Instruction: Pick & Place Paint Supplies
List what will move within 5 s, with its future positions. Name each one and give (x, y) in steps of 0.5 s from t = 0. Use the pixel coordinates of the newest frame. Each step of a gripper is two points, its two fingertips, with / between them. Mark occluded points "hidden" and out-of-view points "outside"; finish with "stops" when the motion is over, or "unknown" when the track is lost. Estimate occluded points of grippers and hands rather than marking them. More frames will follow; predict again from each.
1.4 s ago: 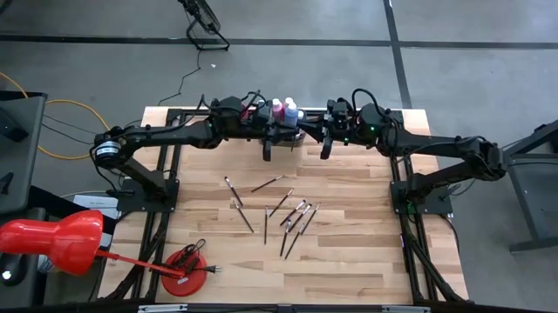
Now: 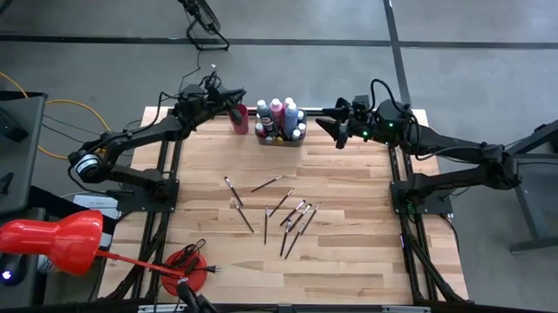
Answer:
robot's left gripper: (245, 91)/(245, 92) (240, 97)/(241, 98) (239, 99)/(242, 102) (242, 97)/(245, 102) (246, 103)/(249, 108) (248, 105)/(250, 111) stops
robot's right gripper: (316, 119)/(321, 111) (316, 123)/(323, 115) (317, 129)/(325, 124) (335, 168)/(345, 171) (367, 215)/(384, 218) (372, 244)/(388, 246) (397, 248)/(399, 248) (401, 246)/(401, 246) (405, 244)/(405, 244) (397, 247)/(397, 247) (390, 249)/(390, 249)

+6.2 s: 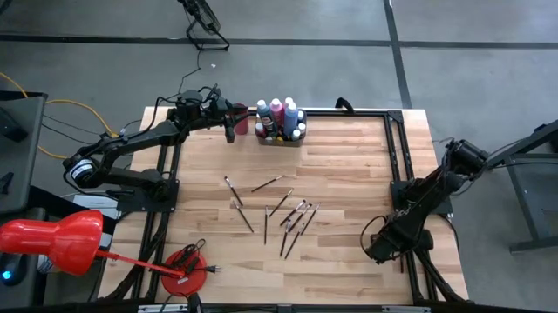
thin dark paintbrush: (401, 254) (396, 258) (395, 259) (396, 259) (396, 259) (396, 259) (395, 259) (386, 254) (356, 222) (337, 182) (318, 142)
robot's left gripper: (248, 109)/(250, 114) (248, 109)/(250, 114) (248, 111)/(250, 116) (248, 112)/(250, 117) (248, 112)/(250, 117) (248, 113)/(249, 118) (248, 113)/(249, 118) (248, 113)/(249, 118) (250, 117)/(251, 122) (263, 129)/(263, 137) (281, 118)/(281, 132)
robot's right gripper: (403, 248)/(403, 248) (400, 254)/(400, 254) (390, 246)/(390, 246) (382, 239)/(391, 237) (381, 242)/(389, 239) (379, 244)/(384, 241) (381, 245)/(382, 245) (372, 236)/(372, 236) (347, 205)/(347, 205) (315, 152)/(315, 152) (306, 119)/(306, 119)

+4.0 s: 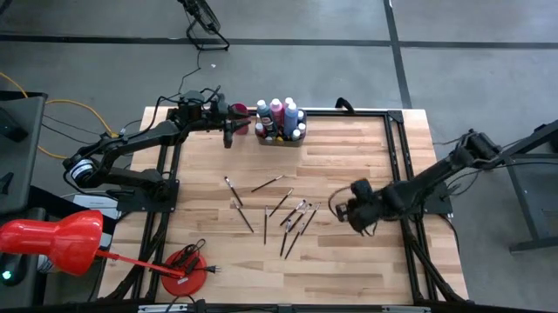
thin dark paintbrush: (356, 222) (337, 182) (318, 142) (305, 118) (301, 116) (299, 116) (279, 111) (259, 106) (242, 105) (240, 112) hidden
robot's left gripper: (250, 117)/(251, 122) (263, 129)/(263, 137) (281, 118)/(281, 132) (296, 112)/(298, 127) (302, 113)/(304, 127) (302, 118)/(303, 122) (301, 120)/(301, 121) (270, 101)/(270, 101) (245, 91)/(246, 92) (238, 92)/(242, 96) (243, 94)/(248, 101)
robot's right gripper: (347, 205)/(347, 205) (315, 152)/(315, 152) (306, 119)/(306, 119) (305, 115)/(305, 115) (303, 113)/(303, 113) (301, 113)/(301, 113) (301, 116)/(302, 113) (316, 113)/(322, 105) (318, 114)/(324, 106) (318, 116)/(325, 108) (319, 138)/(326, 136)

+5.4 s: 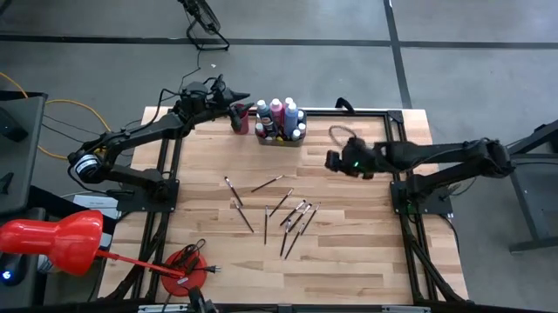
thin dark paintbrush: (310, 219) (310, 219) (310, 219) (310, 219) (310, 219) (310, 219) (312, 220) (321, 224) (319, 215) (308, 169) (291, 136)
robot's left gripper: (250, 96)/(254, 104) (256, 106)/(257, 115) (256, 108)/(257, 117) (256, 110)/(257, 119) (256, 113)/(257, 122) (256, 114)/(257, 123) (256, 115)/(257, 124) (256, 115)/(257, 124) (256, 115)/(257, 124) (261, 121)/(260, 129) (273, 121)/(273, 129)
robot's right gripper: (325, 165)/(335, 169) (315, 195)/(325, 201) (313, 201)/(324, 208) (321, 195)/(333, 201) (315, 201)/(326, 207) (319, 204)/(326, 208) (322, 206)/(325, 208) (323, 207)/(323, 207) (323, 194)/(323, 195) (309, 147)/(309, 147) (294, 119)/(294, 119)

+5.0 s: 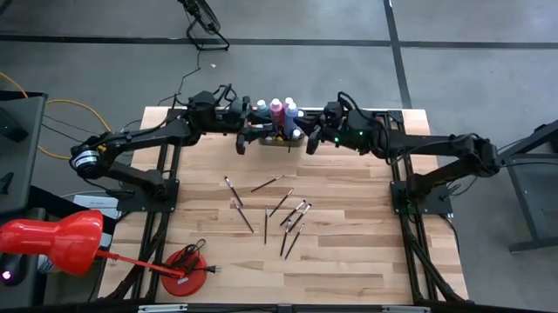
thin dark paintbrush: (291, 136) (288, 135) (285, 134) (283, 130) (270, 109) (247, 102) (242, 107) hidden hidden hidden hidden
robot's left gripper: (273, 121)/(273, 129) (287, 122)/(287, 130) (293, 127)/(293, 130) (292, 128)/(292, 129) (272, 102)/(272, 102) (247, 88)/(247, 89) (242, 97)/(243, 98) (242, 96)/(246, 102) (247, 99)/(249, 105) (247, 101)/(248, 108) (248, 103)/(248, 110)
robot's right gripper: (294, 119)/(294, 119) (289, 117)/(289, 117) (288, 120)/(288, 120) (290, 120)/(290, 118) (308, 111)/(312, 101) (311, 110)/(317, 100) (311, 111)/(318, 101) (310, 124)/(317, 121) (308, 166)/(320, 169) (301, 192)/(313, 197) (307, 197)/(319, 205)

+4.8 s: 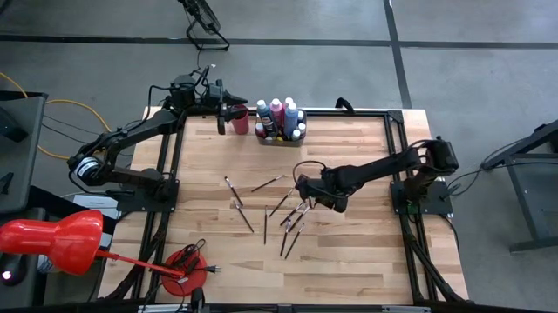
paintbrush with silver ferrule: (300, 218) (300, 218) (300, 218) (300, 218) (301, 218) (302, 219) (304, 220) (307, 214) (310, 192) (312, 170) (300, 151)
robot's left gripper: (248, 103)/(248, 110) (248, 103)/(248, 110) (248, 103)/(248, 110) (248, 104)/(248, 112) (248, 106)/(248, 113) (248, 106)/(248, 113) (248, 106)/(248, 113) (247, 107)/(248, 114) (247, 107)/(248, 114) (258, 117)/(258, 124) (268, 119)/(268, 131)
robot's right gripper: (305, 194)/(317, 201) (308, 204)/(321, 211) (306, 205)/(318, 212) (310, 205)/(322, 212) (313, 207)/(321, 211) (313, 208)/(318, 211) (316, 209)/(316, 210) (319, 205)/(319, 205) (321, 184)/(321, 184) (315, 150)/(315, 150) (300, 124)/(300, 124)

